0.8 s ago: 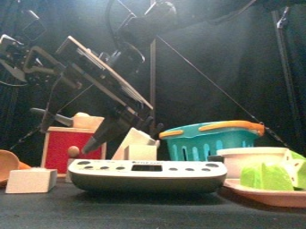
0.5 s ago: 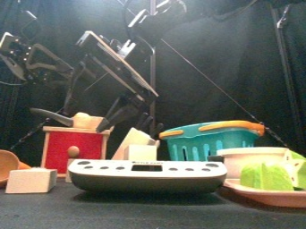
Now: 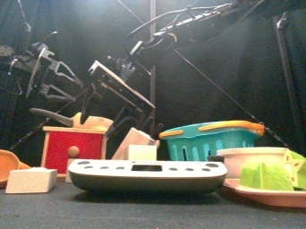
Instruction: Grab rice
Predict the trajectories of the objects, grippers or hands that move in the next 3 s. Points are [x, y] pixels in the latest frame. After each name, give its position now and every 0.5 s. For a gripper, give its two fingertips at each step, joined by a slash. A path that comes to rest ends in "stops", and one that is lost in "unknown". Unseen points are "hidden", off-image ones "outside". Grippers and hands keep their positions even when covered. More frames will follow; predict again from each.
small white block: [141, 153] [141, 153] [141, 153] [141, 153] [146, 154] [152, 154] [158, 155]
left gripper: [83, 86]/[75, 100] [77, 98]/[67, 113] [73, 114]/[59, 118] [72, 110]/[59, 116] [74, 108]/[63, 115] [76, 105]/[67, 114] [77, 102]/[71, 114]
right gripper: [82, 124]/[106, 136] [97, 126]/[120, 137] [126, 96]/[140, 111] [142, 113]/[159, 129] [141, 129]/[161, 138] [139, 144]/[163, 148] [138, 160]/[165, 157]

